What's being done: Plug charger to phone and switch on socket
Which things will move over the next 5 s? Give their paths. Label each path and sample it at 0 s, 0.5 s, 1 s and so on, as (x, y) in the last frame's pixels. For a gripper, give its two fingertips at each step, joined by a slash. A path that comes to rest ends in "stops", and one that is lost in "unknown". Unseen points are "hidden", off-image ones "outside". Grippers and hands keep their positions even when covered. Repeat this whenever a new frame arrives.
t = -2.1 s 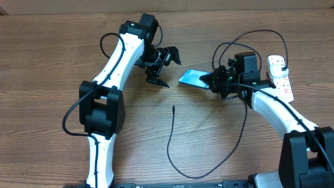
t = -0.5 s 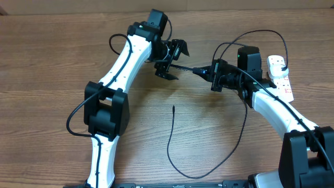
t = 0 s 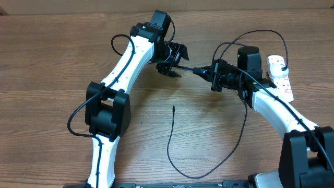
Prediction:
blue-screen smartphone: (188, 69) (189, 68) (190, 66) (192, 60) (194, 53) (194, 49) (192, 50) (166, 56) (159, 63) (147, 54) (144, 52)
robot's left gripper: (180, 75)/(187, 60) (182, 70)/(184, 65) (183, 67)/(184, 64) (185, 62)/(186, 59) (190, 46)/(191, 45) (193, 42)/(193, 42) (188, 40)/(189, 40) (166, 42)/(166, 42) (167, 49)/(167, 49) (154, 38)/(154, 38) (151, 36)/(151, 36)
robot's right gripper: (194, 71)/(194, 71) (195, 71)/(195, 71) (196, 69)/(196, 69) (196, 64)/(196, 64) (199, 54)/(199, 54) (197, 53)/(196, 58) (195, 45)/(190, 72) (189, 53)/(192, 70) (179, 84)/(192, 93) (169, 108)/(191, 111) (172, 109)/(194, 111)

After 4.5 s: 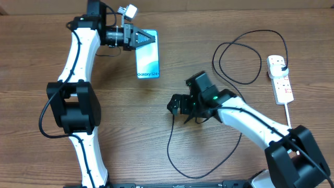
blue-screen smartphone: (147, 54) (144, 52) (141, 50) (138, 49) (137, 50) (137, 49) (137, 49) (137, 49) (127, 41) (126, 31) (124, 21)
black charger cable plug: (174, 109) hidden hidden hidden hidden hidden hidden hidden (149, 87) (141, 72) (133, 57)
robot's left gripper: (154, 38)/(154, 38) (151, 36)/(151, 36) (148, 35)/(148, 34) (143, 33)/(143, 33) (142, 34)/(142, 34) (142, 33)/(142, 33) (142, 33)/(142, 33) (142, 33)/(142, 33) (131, 24)/(131, 24) (129, 14)/(129, 13) (126, 0)/(126, 0)
robot's right gripper: (169, 108)/(191, 111) (172, 109)/(194, 111) (165, 113)/(187, 113) (167, 114)/(185, 114) (168, 116)/(180, 116) (166, 113)/(175, 113) (171, 115)/(173, 115) (172, 116)/(172, 116) (147, 90)/(148, 90) (137, 76)/(137, 76) (132, 62)/(132, 62)

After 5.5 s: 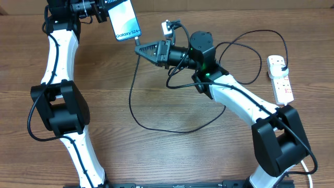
blue-screen smartphone: (123, 17) (127, 16) (129, 15) (129, 14) (130, 14) (130, 14) (130, 15) (130, 15) (135, 16) (132, 18) (131, 19)
robot's left gripper: outside outside outside outside outside outside outside outside outside outside (134, 0)/(134, 0)

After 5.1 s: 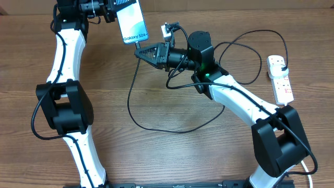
blue-screen smartphone: (131, 19) (131, 20) (131, 19) (132, 18) (134, 21) (125, 23) (132, 27) (160, 66) (174, 92) (176, 90) (176, 90)
black charger cable plug: (138, 45) (138, 46) (138, 45) (139, 44) (139, 48) (131, 51) (138, 55) (162, 90) (173, 114) (178, 111) (179, 111)
robot's left gripper: (134, 0)/(134, 0) (136, 1)/(136, 0) (136, 0)/(135, 0) outside (139, 3)/(139, 2) (128, 4)/(128, 3) (138, 9)/(138, 9) (166, 54)/(166, 54) (180, 80)/(180, 80) stops
robot's right gripper: (138, 52)/(138, 52) (138, 52)/(138, 52) (138, 51)/(138, 51) (139, 49)/(139, 49) (137, 41)/(144, 50) (159, 35)/(167, 49) (187, 64)/(201, 80) (206, 57)/(226, 71) (208, 60)/(228, 73) (208, 63)/(229, 75) (208, 63)/(229, 75)

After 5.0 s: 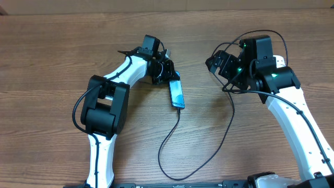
robot's left gripper: (178, 79)/(179, 78) (176, 80)/(179, 78) (176, 80)/(179, 78) (175, 80)/(180, 78) (174, 81)/(183, 77) (169, 82)/(187, 73) (164, 83)/(183, 75) (157, 83)/(177, 75) (129, 86)/(152, 81) (109, 67)/(137, 64) (104, 65)/(134, 62)

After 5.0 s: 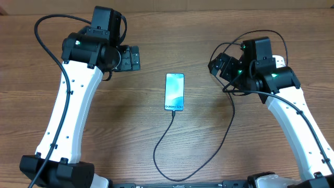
robot's right gripper: (211, 66)/(232, 78) (210, 66)/(232, 78) (240, 70)/(257, 84) (278, 44)/(295, 61) (283, 52)/(298, 69) (285, 59)/(302, 76) (279, 62)/(295, 78) (274, 63)/(290, 78) (272, 61)/(288, 74) (272, 61)/(288, 74) (270, 64)/(286, 77)

